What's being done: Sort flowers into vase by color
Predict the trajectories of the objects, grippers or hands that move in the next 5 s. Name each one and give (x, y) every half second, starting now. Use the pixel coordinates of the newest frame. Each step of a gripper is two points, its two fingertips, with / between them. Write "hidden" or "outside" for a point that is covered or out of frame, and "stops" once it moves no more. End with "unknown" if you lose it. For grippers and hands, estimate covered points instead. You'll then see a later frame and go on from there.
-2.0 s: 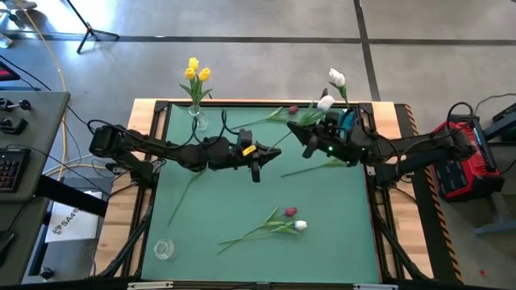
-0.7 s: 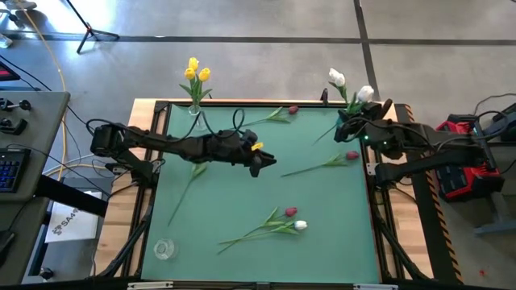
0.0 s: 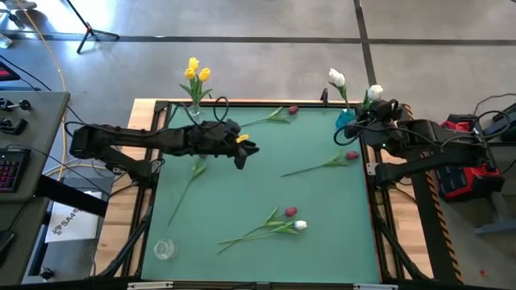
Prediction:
white tulip: (362, 112) (374, 110) (365, 101) (366, 94) (357, 97) (356, 104) (357, 110) stops
robot's left gripper: (255, 145)/(258, 149) (248, 140)/(251, 144) (248, 140)/(251, 144) (244, 143)/(247, 147) (243, 143)/(246, 148) (239, 142)/(242, 146) (239, 141)/(243, 145) (235, 146)/(238, 149) (214, 153)/(218, 156) (211, 161)/(215, 164) (252, 194)/(253, 199)
robot's right gripper: (358, 104)/(358, 104) (377, 94)/(377, 94) (368, 88)/(368, 88) (368, 84)/(368, 84) (355, 88)/(358, 89) (360, 84)/(371, 86) (363, 85)/(375, 87) (359, 80)/(370, 81) (359, 77)/(366, 76) (344, 95)/(348, 93) (338, 105)/(342, 102)

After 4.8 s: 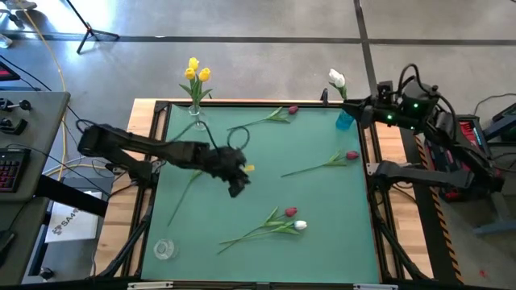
white tulip: (274, 231) (274, 231) (274, 231) (274, 230) (273, 229) (272, 228) (272, 228) (272, 228) (283, 204) (288, 155) (290, 125)
robot's left gripper: (247, 178)/(249, 182) (258, 219)/(257, 224) (271, 230)/(272, 235) (267, 231)/(268, 235) (269, 228)/(270, 231) (267, 223)/(267, 231) (266, 228)/(266, 234) (267, 228)/(267, 231) (276, 219)/(276, 219) (284, 160)/(284, 160) (287, 119)/(287, 119)
robot's right gripper: (338, 105)/(342, 102) (335, 107)/(340, 103) (330, 117)/(336, 112) (335, 128)/(341, 121) (341, 127)/(347, 121) (341, 127)/(347, 121) (341, 127)/(347, 121) (341, 129)/(347, 123) (339, 123)/(344, 119) (336, 122)/(340, 121) (300, 124)/(306, 122)

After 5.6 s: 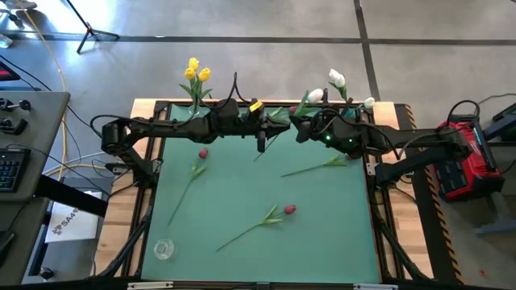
white tulip: (293, 118) (299, 122) (325, 125) (348, 113) (362, 102) (366, 94) (364, 96) (366, 89) (365, 94) (360, 100) (367, 106)
robot's left gripper: (290, 127)/(290, 127) (287, 132)/(288, 135) (273, 128)/(274, 134) (268, 121)/(270, 125) (266, 114)/(269, 119) (266, 114)/(269, 118) (265, 116)/(268, 121) (263, 114)/(266, 119) (263, 115)/(266, 120) (261, 110)/(264, 115) (255, 110)/(259, 115)
robot's right gripper: (290, 116)/(294, 115) (296, 118)/(296, 118) (321, 128)/(321, 128) (347, 110)/(347, 110) (370, 87)/(370, 87) (371, 77)/(371, 77) (365, 84)/(365, 84) (369, 77)/(369, 77) (368, 85)/(368, 85) (358, 88)/(364, 88) (365, 74)/(379, 75)

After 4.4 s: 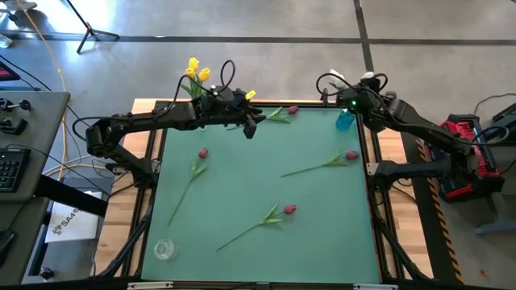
white tulip: (359, 98) (367, 106) (367, 106) hidden hidden hidden hidden hidden (367, 106) stops
red tulip: (271, 118) (271, 118) (271, 118) (271, 118) (271, 118) (271, 118) (270, 118) (267, 120) (271, 121) (281, 122) (281, 133)
robot's left gripper: (262, 112)/(265, 116) (257, 110)/(260, 115) (258, 120)/(261, 125) (256, 122)/(259, 127) (259, 116)/(262, 121) (254, 118)/(258, 122) (254, 122)/(256, 124) (251, 127)/(251, 127) (254, 133)/(254, 133) (263, 112)/(263, 112) (269, 115)/(269, 115)
robot's right gripper: (358, 88)/(361, 88) (365, 76)/(380, 77) (342, 77)/(351, 75) (322, 105)/(327, 101) (313, 105)/(318, 100) (311, 106)/(316, 102) (311, 109)/(315, 104) (311, 109)/(316, 104) (314, 116)/(319, 112) (307, 128)/(312, 126) (287, 132)/(291, 132)

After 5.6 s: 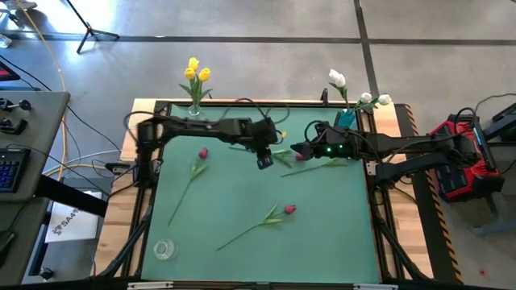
red tulip: (276, 155) (273, 154) (269, 152) (277, 126) (273, 98) (231, 126) (199, 137) (188, 143) (207, 150) (216, 155) (217, 156)
robot's left gripper: (267, 146)/(270, 153) (262, 152)/(264, 158) (263, 155)/(263, 156) (270, 134)/(270, 134) (264, 114)/(264, 114) (226, 135)/(226, 135) (199, 151)/(199, 151) (194, 156)/(194, 156) (208, 162)/(208, 162) (217, 167)/(217, 167) (218, 169)/(218, 169)
robot's right gripper: (291, 147)/(296, 145) (294, 154)/(300, 153) (294, 154)/(300, 152) (296, 156)/(302, 153) (298, 143)/(304, 140) (298, 142)/(304, 141) (291, 148)/(297, 148) (273, 162)/(279, 161) (255, 161)/(257, 156) (213, 167)/(215, 159) (209, 165)/(209, 164)

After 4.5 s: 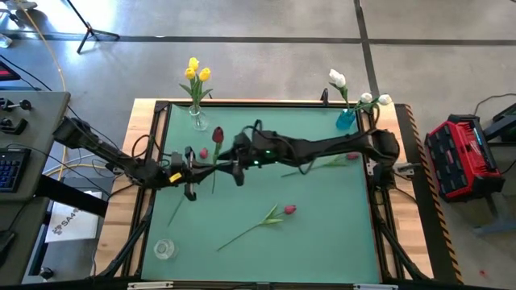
red tulip: (216, 155) (217, 156) (218, 161) (218, 168) (218, 168) (218, 167) (218, 161) (201, 155) (179, 185) (137, 220) (129, 247)
robot's left gripper: (217, 167)/(217, 167) (218, 169)/(218, 169) (219, 172)/(219, 177) (220, 184)/(219, 186) (219, 186)/(219, 187) (224, 178)/(223, 184) (224, 175)/(224, 175) (210, 172)/(210, 172) (187, 193)/(187, 193) (150, 232)/(150, 232) (143, 258)/(143, 258)
robot's right gripper: (213, 167)/(215, 159) (209, 165)/(209, 164) (209, 168)/(210, 168) (212, 179)/(212, 179) (212, 179)/(212, 176) (212, 177)/(212, 177) (211, 172)/(212, 172) (219, 158)/(223, 149) (224, 158)/(230, 151) (240, 188)/(246, 184) (243, 196)/(249, 192)

